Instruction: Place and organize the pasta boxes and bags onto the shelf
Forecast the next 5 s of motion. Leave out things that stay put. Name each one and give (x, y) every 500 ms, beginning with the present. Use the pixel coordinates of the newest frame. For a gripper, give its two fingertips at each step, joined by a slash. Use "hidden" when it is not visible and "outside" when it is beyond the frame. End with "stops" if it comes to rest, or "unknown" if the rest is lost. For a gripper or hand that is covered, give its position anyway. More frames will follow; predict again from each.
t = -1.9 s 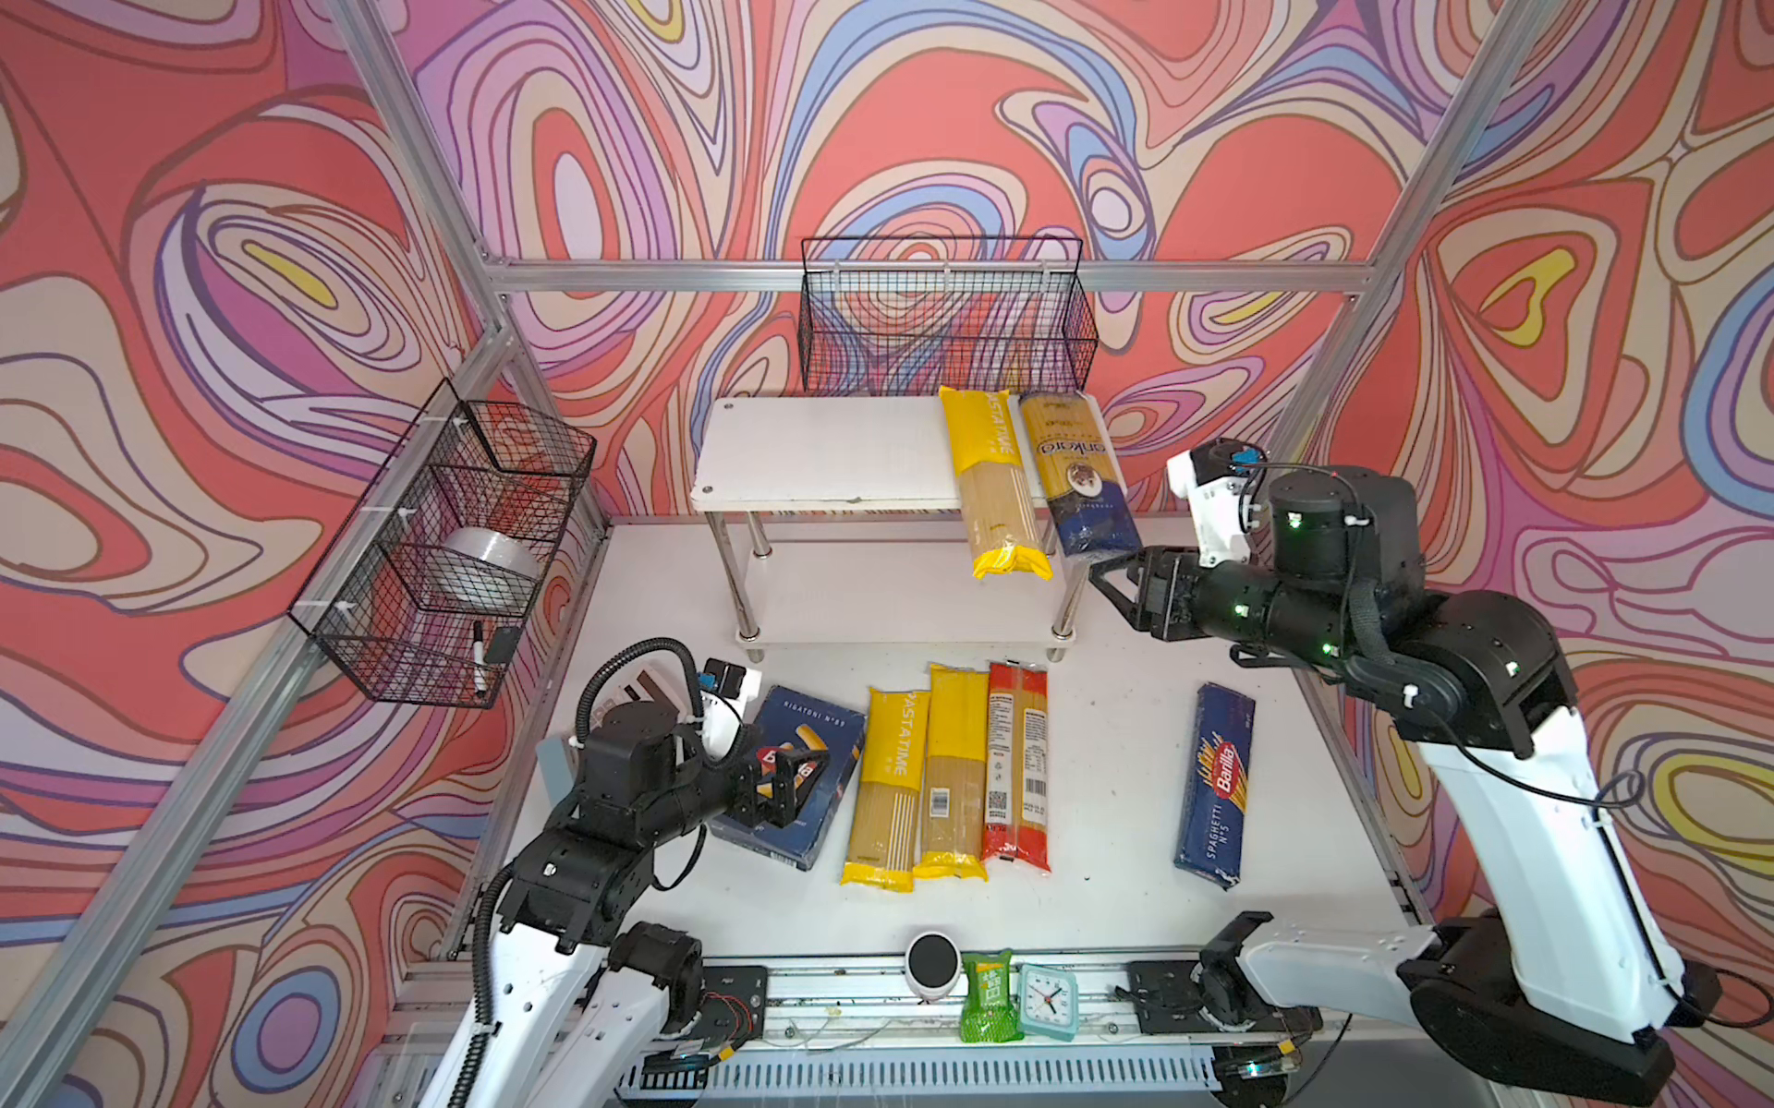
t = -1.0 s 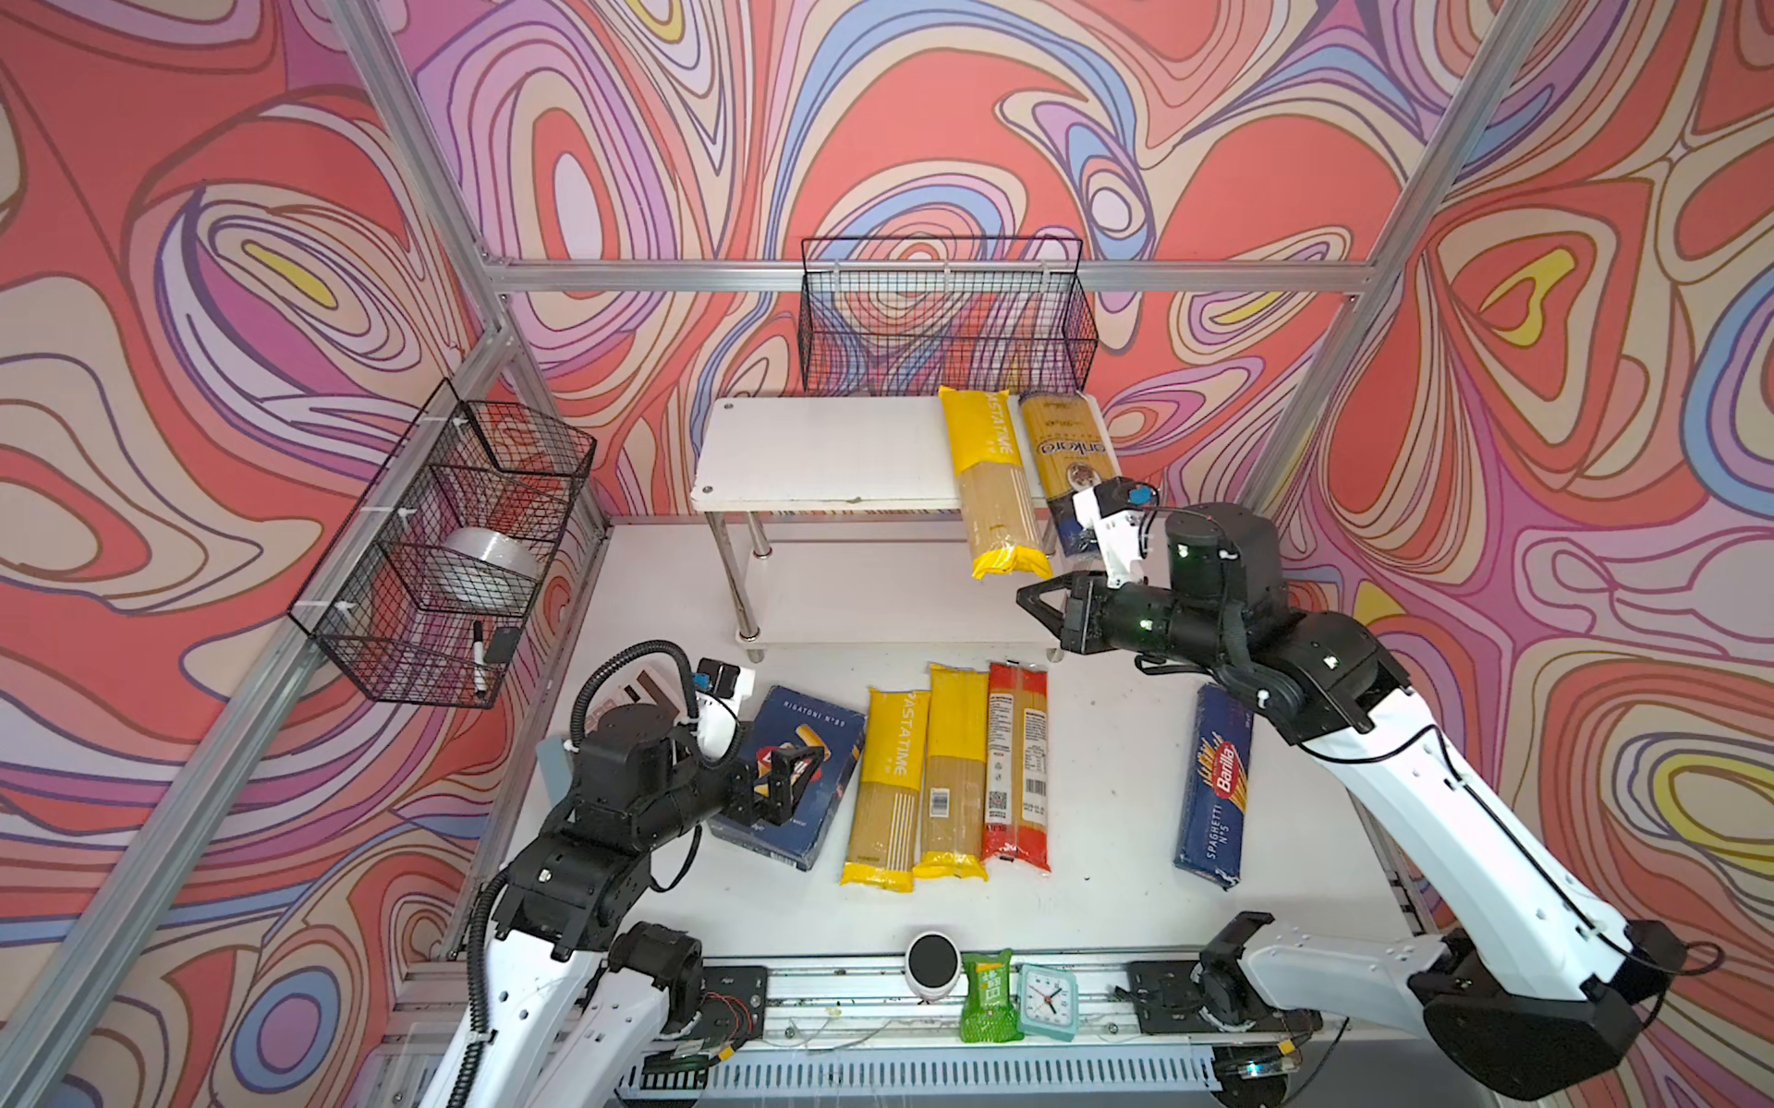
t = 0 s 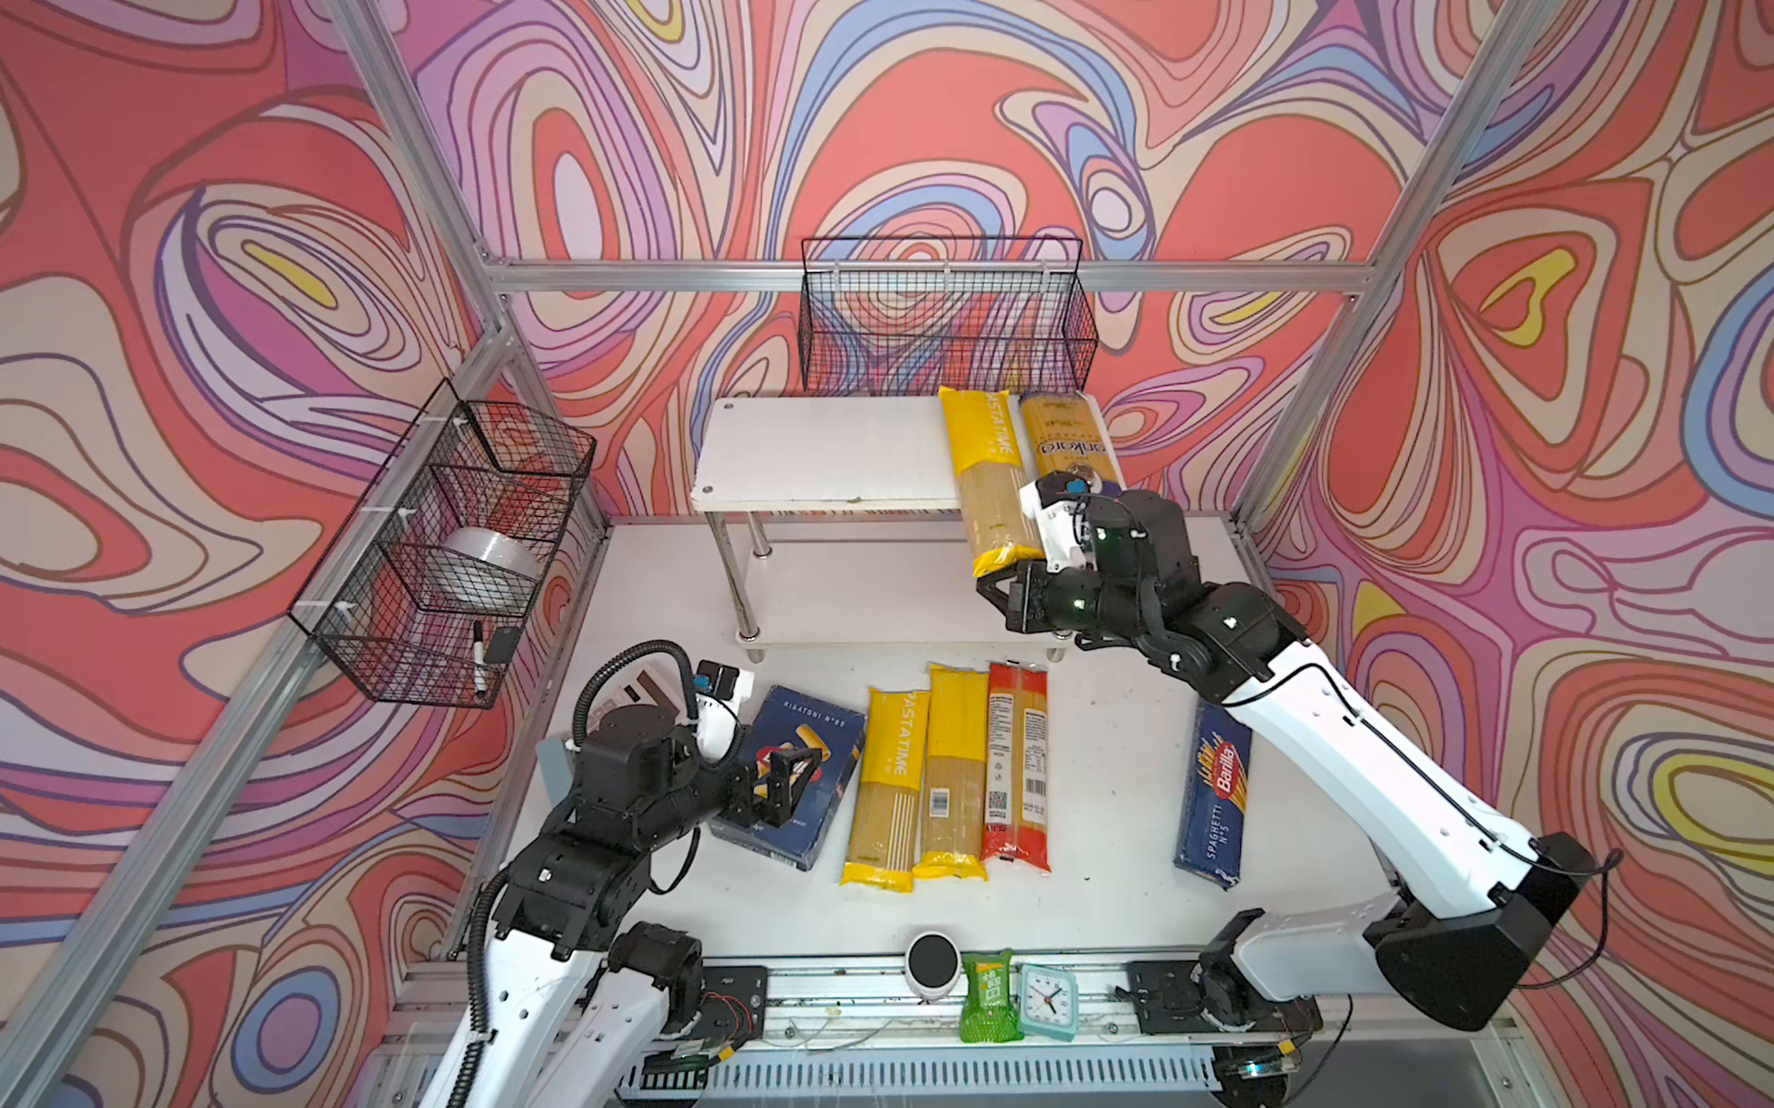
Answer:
blue Barilla spaghetti box: (1217, 784) (1217, 784) (1217, 784) (1217, 784) (1217, 784) (1217, 784) (1217, 784) (1215, 782) (1200, 778) (1163, 783) (1134, 792)
robot's left gripper: (753, 731)/(818, 755) (754, 731)/(819, 755) (754, 731)/(819, 755) (759, 733)/(823, 757) (790, 729)/(845, 758) (817, 734)/(865, 770) (837, 735)/(884, 775) (832, 735)/(882, 777) (831, 737)/(881, 776) (823, 750)/(876, 783) (816, 755)/(871, 785)
robot's right gripper: (979, 584)/(979, 584) (975, 573)/(976, 573) (998, 590)/(1018, 588) (1062, 653)/(1086, 651) (1114, 706)/(1147, 711) (1166, 723)/(1197, 739) (1218, 730)/(1242, 752) (1218, 738)/(1243, 763) (1193, 724)/(1221, 754) (1154, 735)/(1179, 765) (1143, 746)/(1174, 776)

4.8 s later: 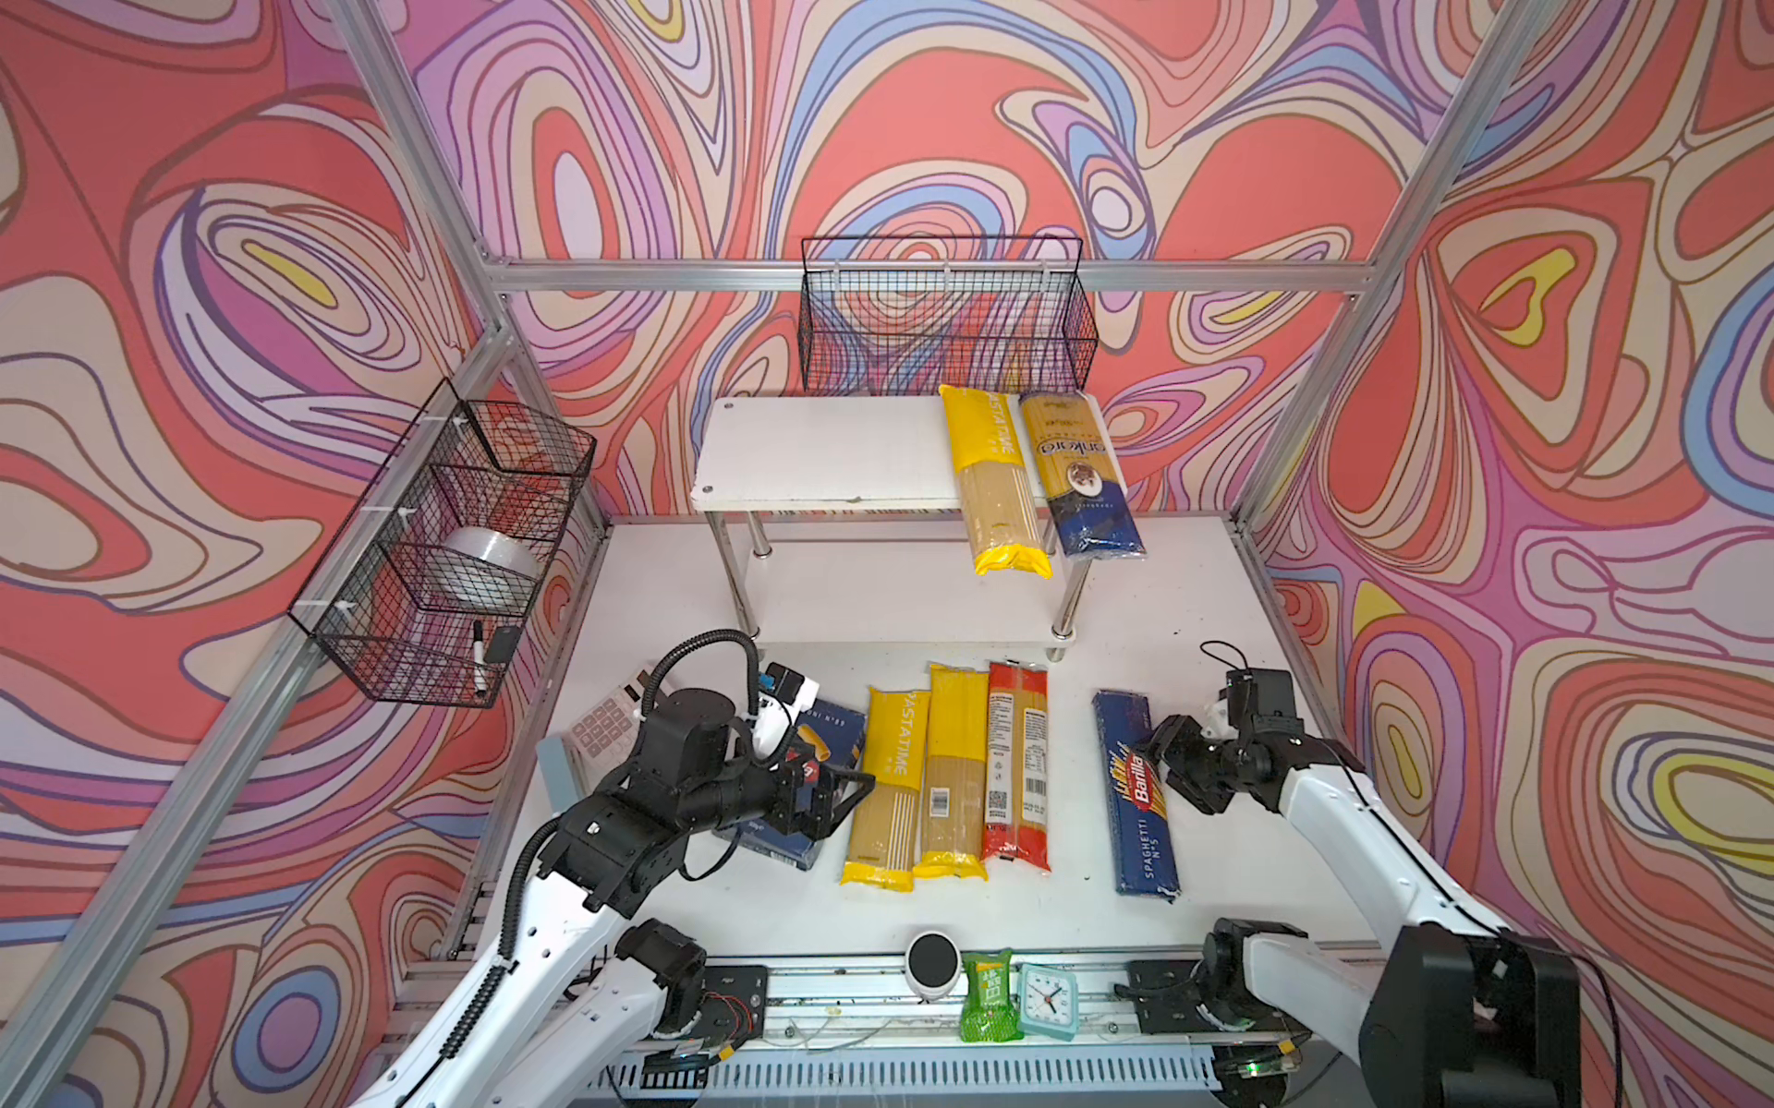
blue Barilla spaghetti box: (1134, 792) (1134, 792) (1129, 792) (1124, 792) (1123, 792) (1123, 792) (1123, 792) (1123, 792) (1123, 792) (1123, 792) (1134, 750)
robot's right gripper: (1135, 748)/(1164, 777) (1142, 768)/(1174, 803) (1134, 800)/(1166, 838) (1110, 801)/(1146, 836) (1102, 789)/(1152, 815) (1100, 792)/(1160, 821) (1087, 804)/(1145, 831) (1089, 805)/(1145, 828) (1094, 806)/(1136, 823) (1101, 809)/(1124, 818) (1116, 773)/(1136, 780)

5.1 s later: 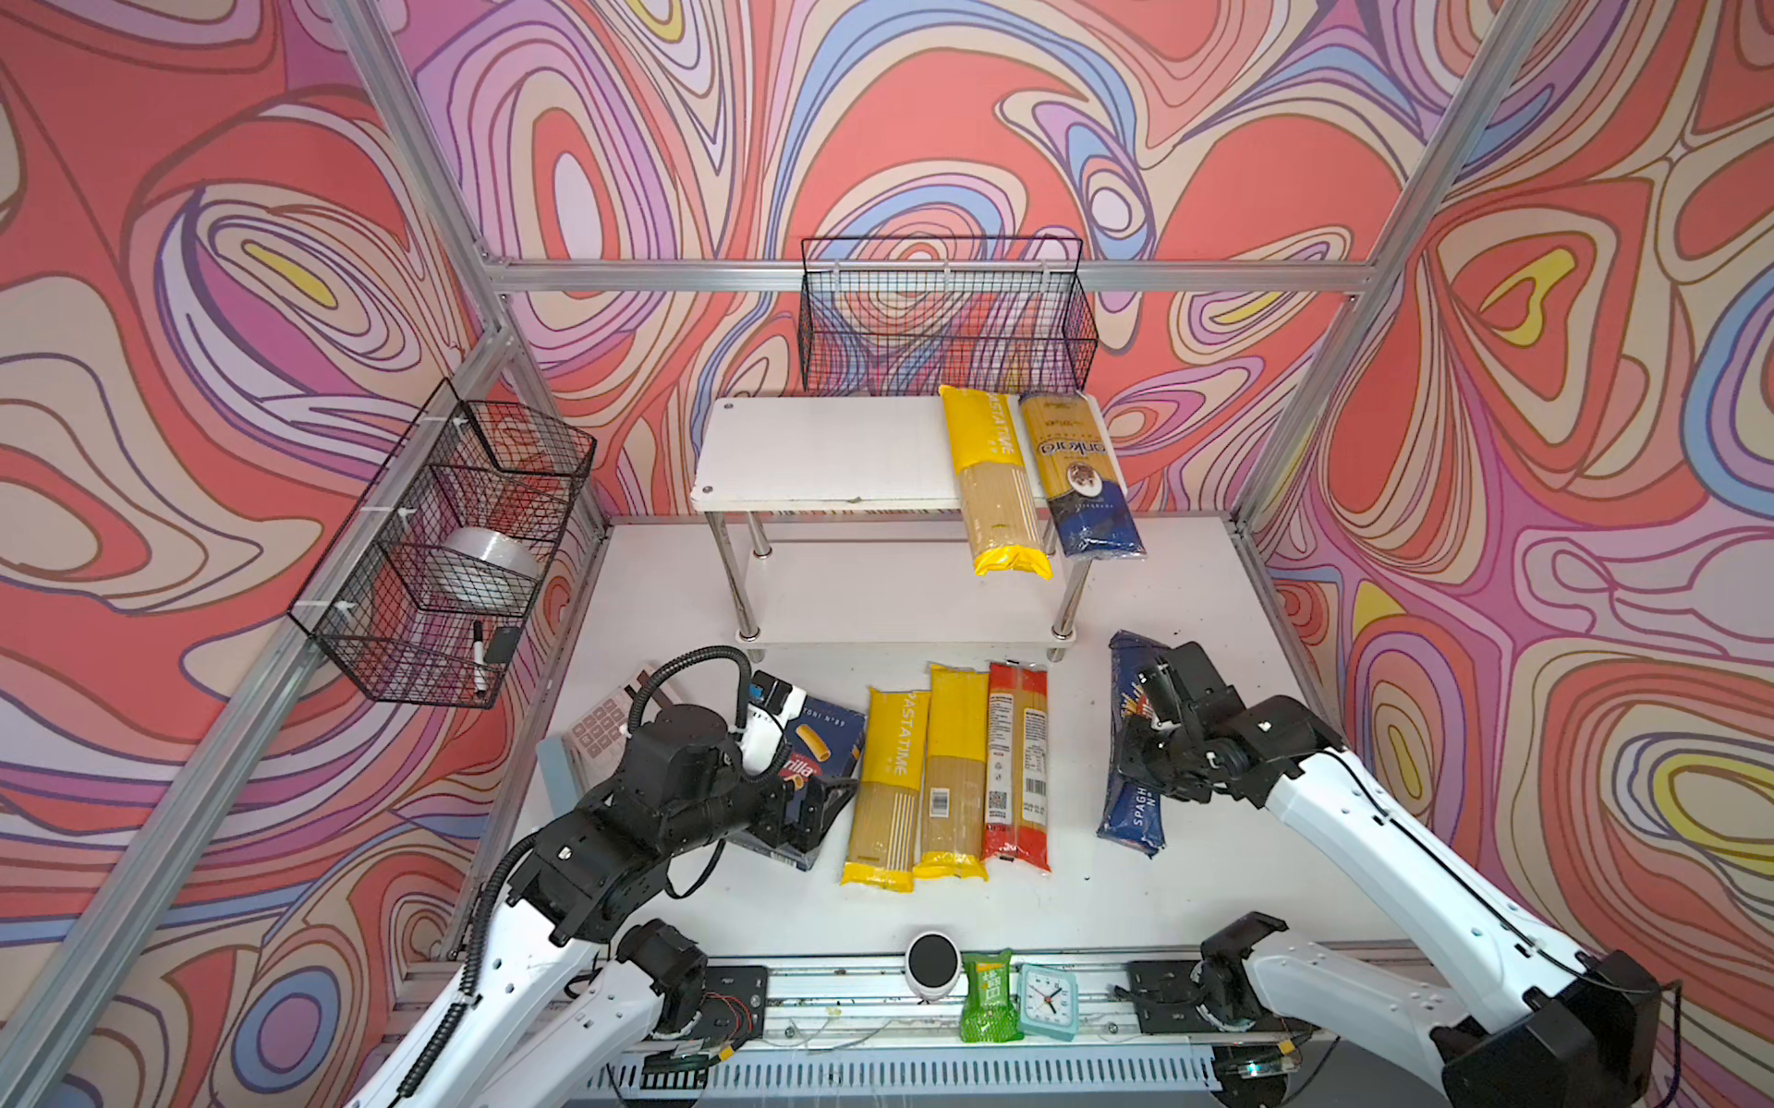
blue Barilla spaghetti box: (1136, 742) (1161, 662) (1170, 590) (1124, 540) (1014, 515) (904, 490) (912, 465) (929, 452) (921, 459) (912, 476) (912, 476)
robot's left gripper: (791, 750)/(854, 786) (756, 736)/(826, 771) stops
robot's right gripper: (1118, 760)/(1138, 768) (1141, 683)/(1163, 689) (1150, 611)/(1174, 616) (1140, 554)/(1163, 558) (996, 531)/(1017, 530) (896, 525)/(917, 523) (901, 500)/(922, 499) (916, 485)/(936, 485) (905, 474)/(935, 477) (898, 463)/(938, 467) (924, 452)/(964, 455)

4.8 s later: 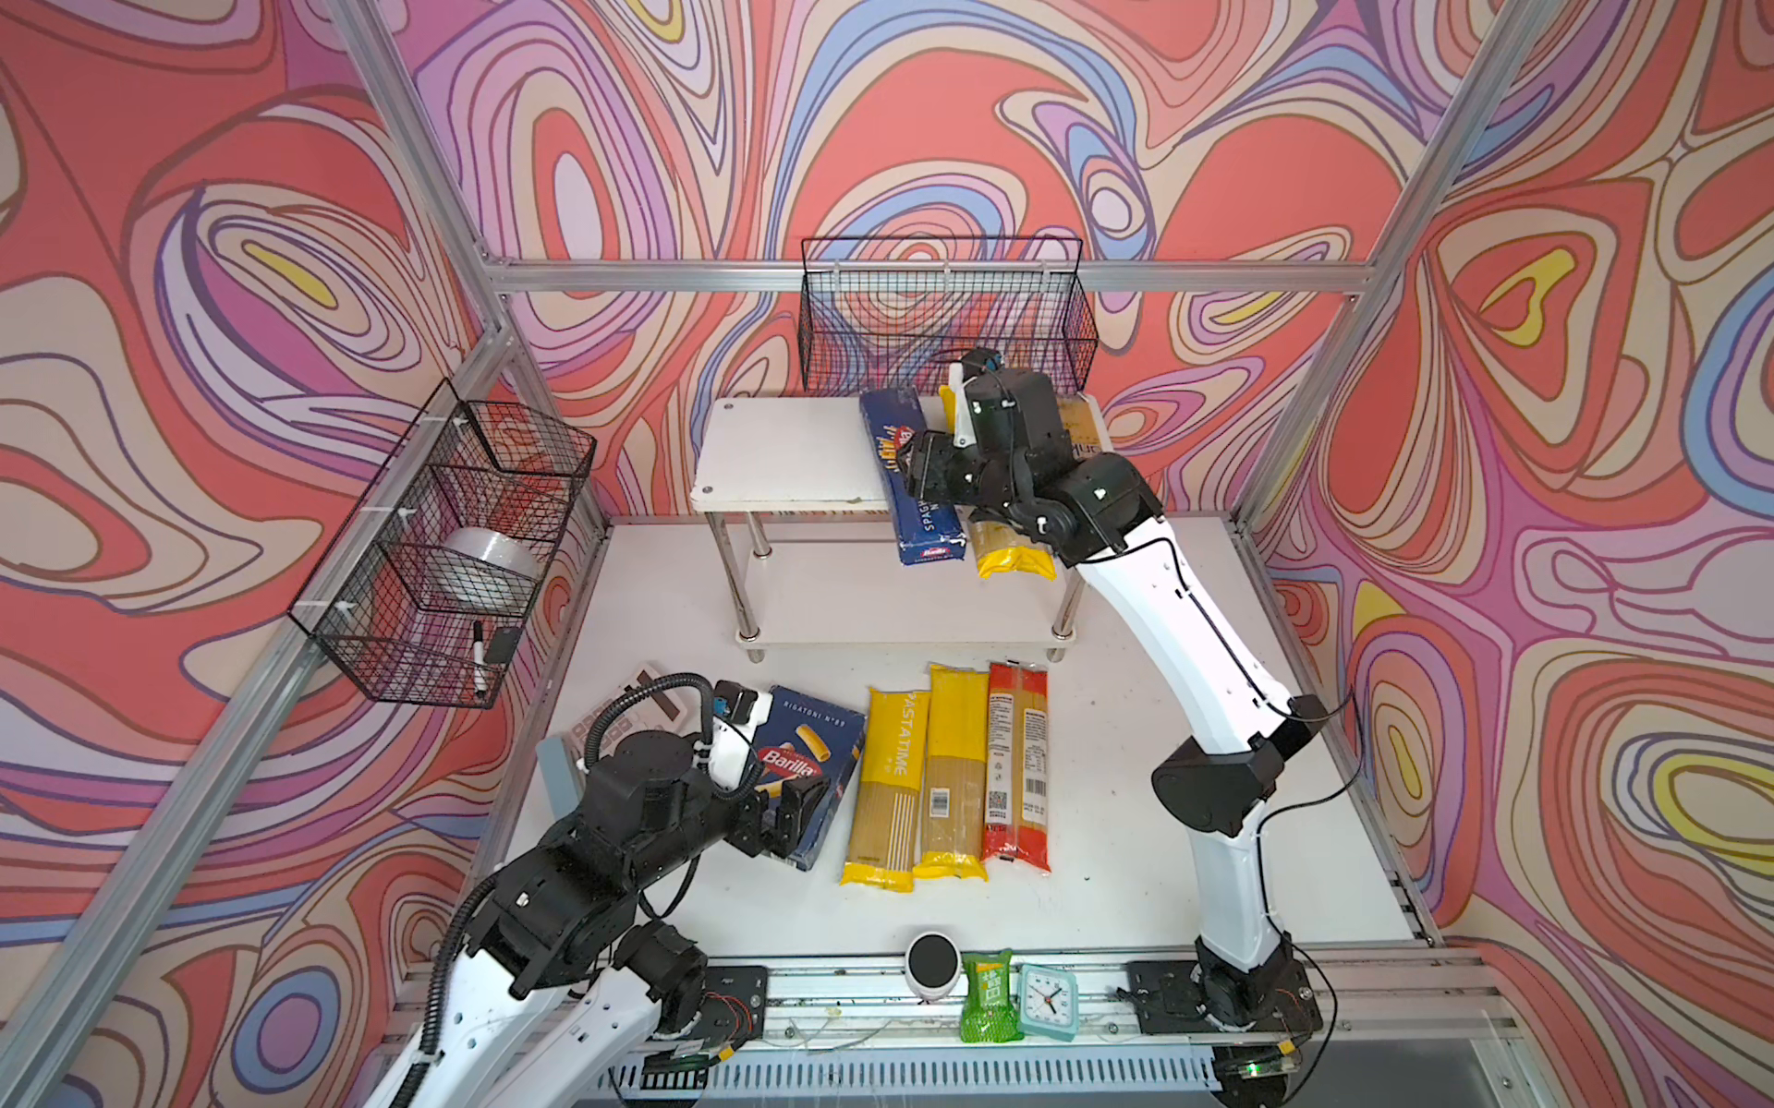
robot's left gripper: (759, 743)/(828, 779) (756, 742)/(825, 777) (750, 739)/(822, 773) (752, 740)/(823, 773) (751, 740)/(822, 773) (748, 740)/(820, 774) (748, 740)/(819, 774) (741, 750)/(812, 784) (737, 766)/(808, 785) (736, 795)/(806, 803) (724, 759)/(799, 768)
robot's right gripper: (900, 454)/(941, 458) (946, 483)/(984, 481) (930, 579)/(958, 573) (924, 574)/(946, 570) (914, 569)/(928, 567) (886, 565)/(899, 562) (868, 569)/(889, 564) (921, 644)/(957, 631) (1014, 764)/(1063, 756) (1015, 796)/(1084, 795) (1005, 789)/(1070, 793)

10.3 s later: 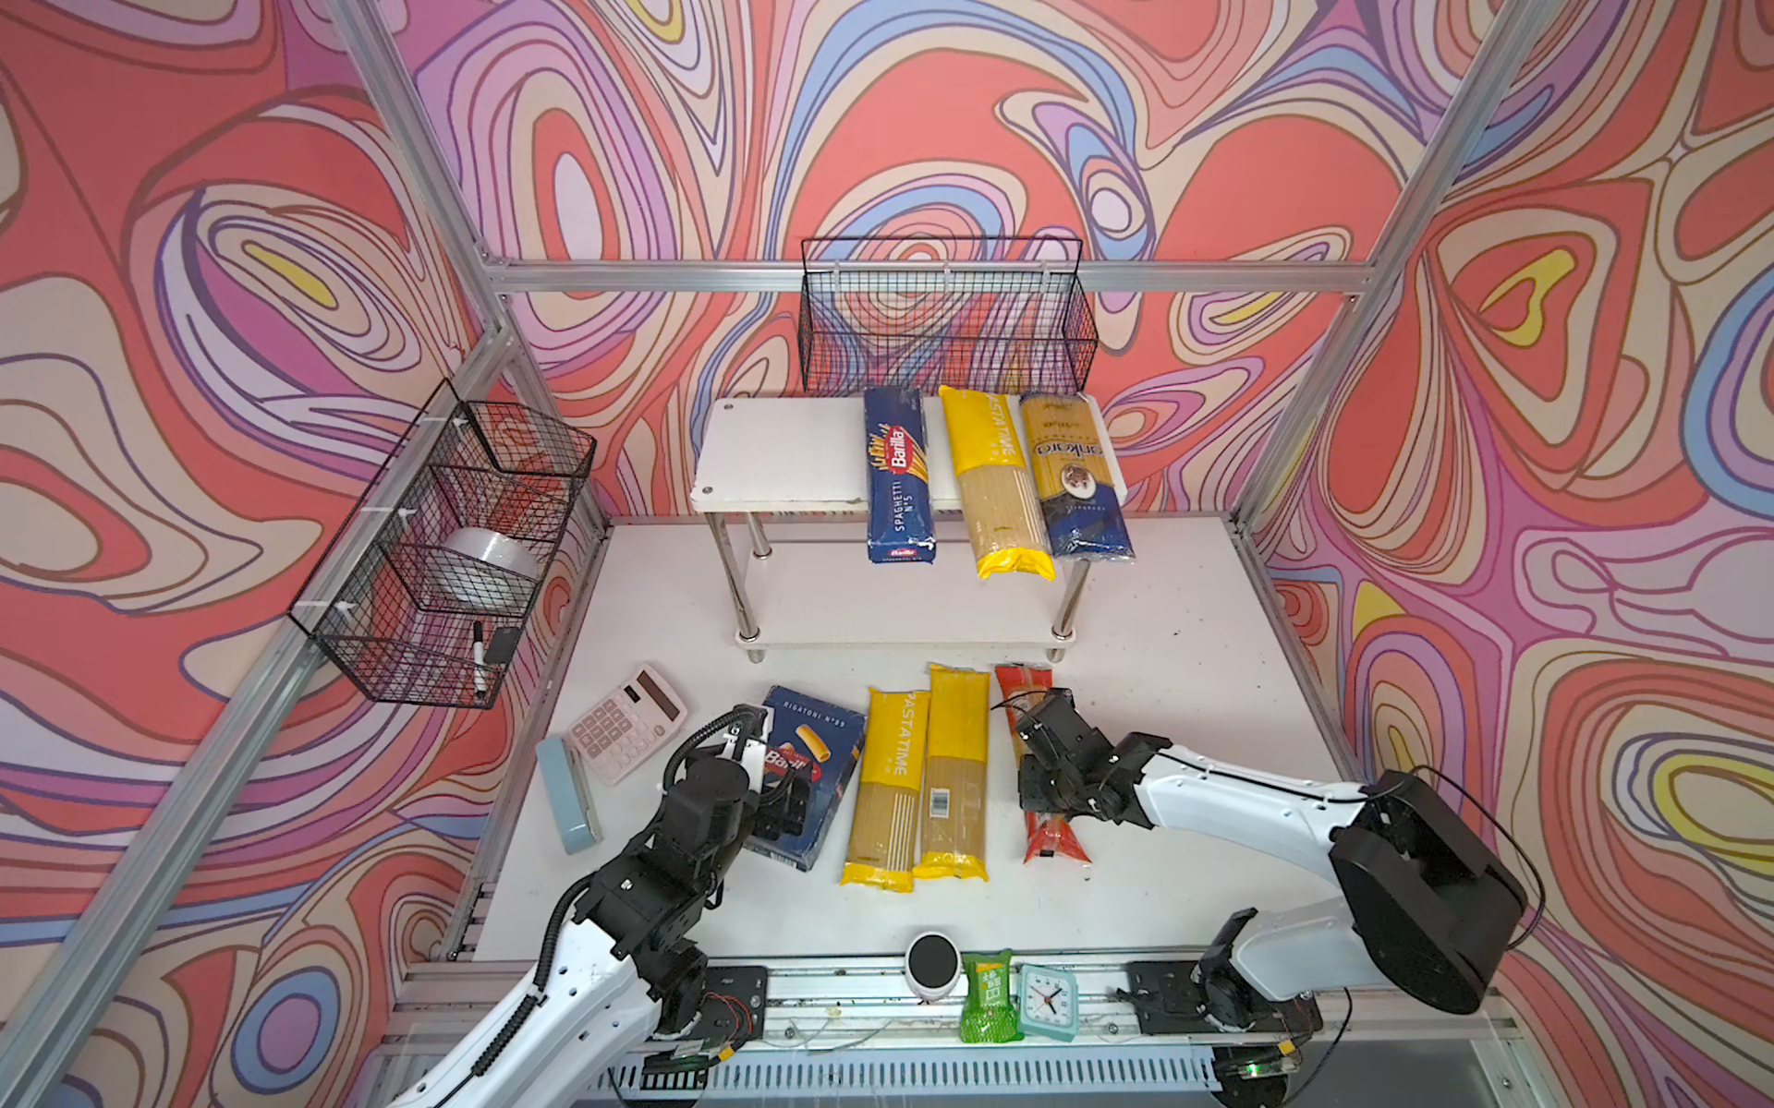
red spaghetti bag: (1042, 762) (1056, 781) (1011, 756) (936, 736) (869, 711) (826, 673) (788, 615) (794, 566) (790, 522) (793, 487) (805, 469)
robot's left gripper: (736, 745)/(809, 765) (738, 719)/(813, 734) (711, 722)/(791, 740) (697, 734)/(779, 751) stops
robot's right gripper: (1029, 785)/(1043, 786) (1043, 801)/(1056, 802) (1004, 773)/(1017, 771) (928, 778)/(943, 772) (863, 737)/(877, 730) (840, 704)/(855, 697) (798, 654)/(814, 647) (799, 605)/(815, 599) (789, 559)/(805, 554) (790, 515)/(805, 512) (802, 501)/(817, 499)

